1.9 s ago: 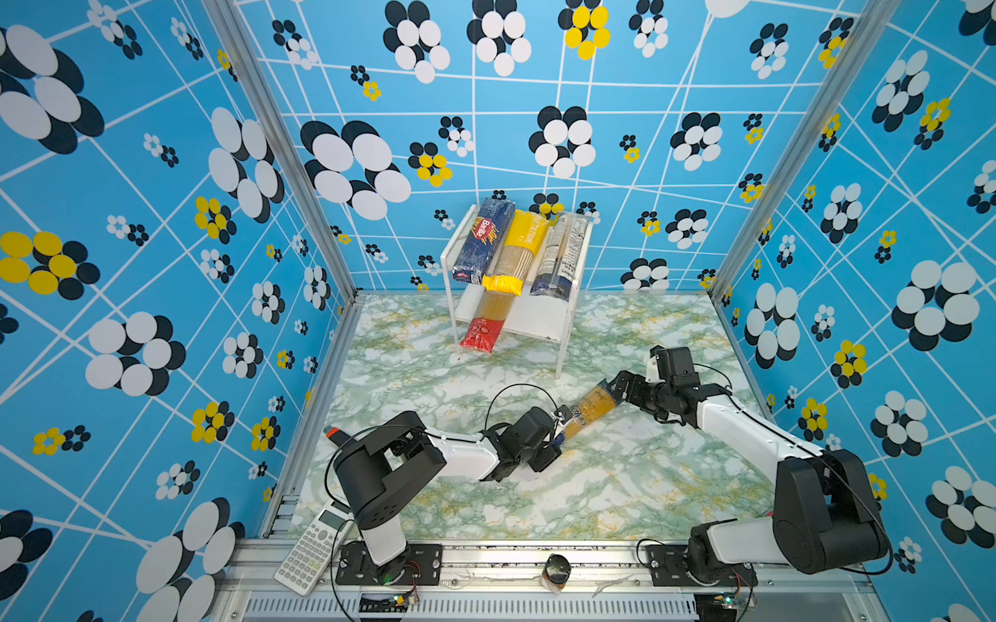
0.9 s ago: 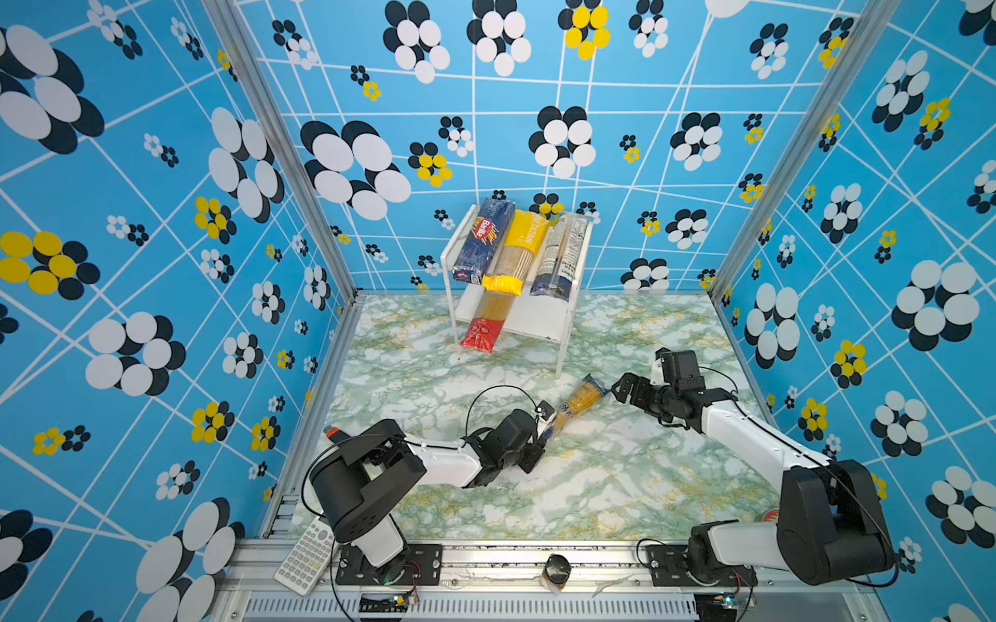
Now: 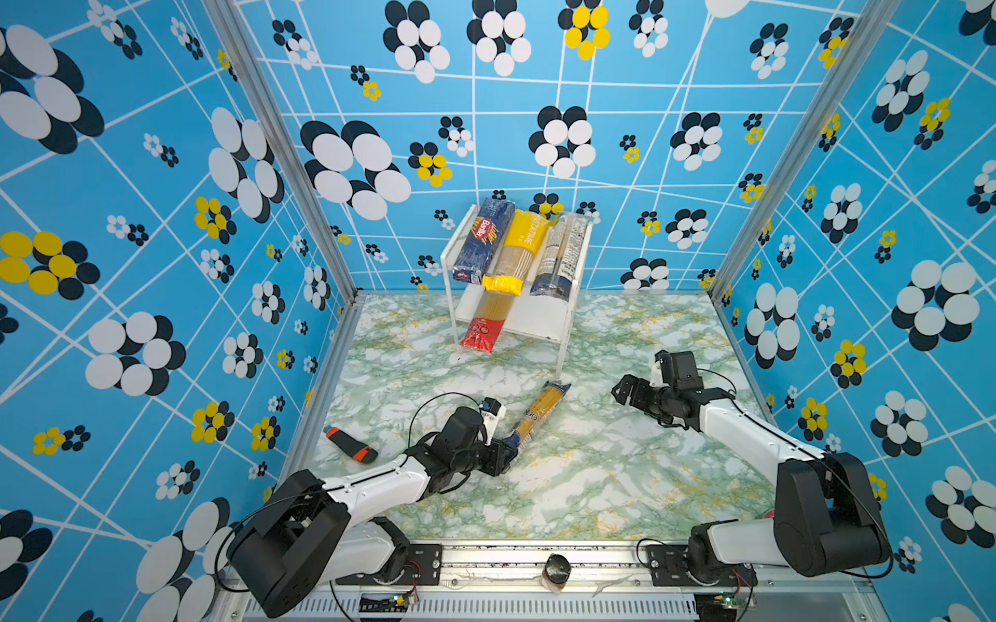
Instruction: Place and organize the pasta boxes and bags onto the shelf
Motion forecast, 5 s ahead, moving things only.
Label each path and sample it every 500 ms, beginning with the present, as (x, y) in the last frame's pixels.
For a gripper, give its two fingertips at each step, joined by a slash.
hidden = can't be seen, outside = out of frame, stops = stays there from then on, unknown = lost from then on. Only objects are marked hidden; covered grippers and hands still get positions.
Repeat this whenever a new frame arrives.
blue and clear spaghetti bag: (534, 418) (534, 415) (528, 409) (520, 389) (512, 369) (513, 352) (520, 338) (526, 327) (531, 317) (535, 306) (535, 308)
robot's left gripper: (507, 449)/(517, 453) (511, 445)/(520, 446) (505, 443)/(513, 443) (497, 428)/(504, 426) (499, 411)/(505, 408) (504, 389)/(511, 386) (513, 372)/(520, 368) (518, 360)/(525, 355) (525, 352)/(531, 347) (527, 333)/(534, 328) (528, 338)/(534, 333)

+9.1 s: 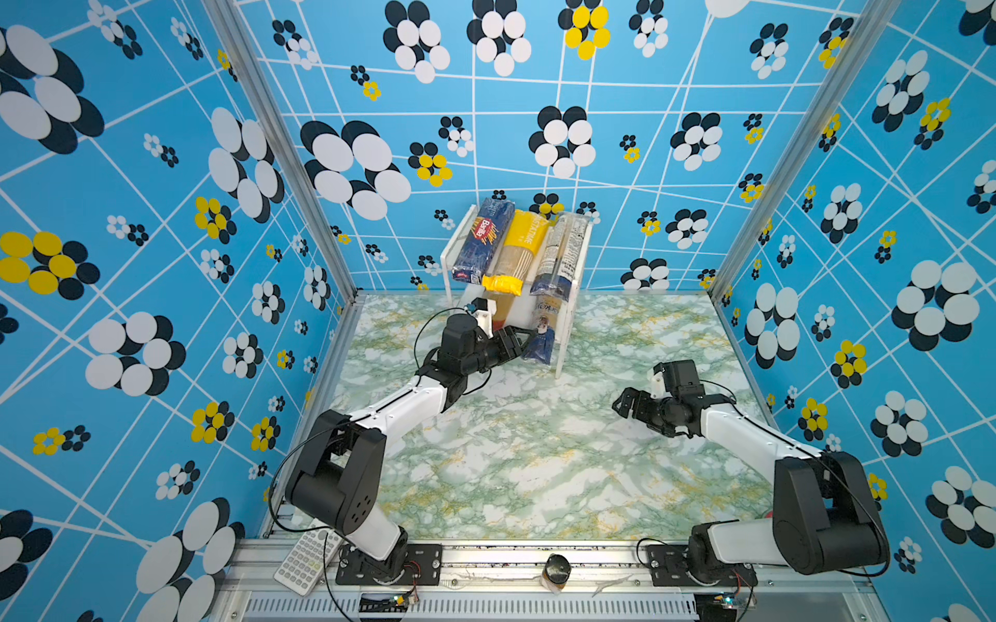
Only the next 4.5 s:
robot's left gripper: (522, 341)/(535, 334) (519, 356)/(534, 353) (485, 371)/(507, 372) (427, 367)/(466, 367) (396, 375)/(435, 373) (390, 380)/(429, 379) (390, 380)/(429, 380) (398, 382)/(435, 382) (400, 378)/(436, 379) (402, 372)/(438, 373)
robot's right gripper: (614, 406)/(644, 420) (614, 401)/(645, 414) (615, 392)/(648, 400) (644, 364)/(680, 372) (649, 367)/(685, 370) (655, 370)/(690, 375) stops

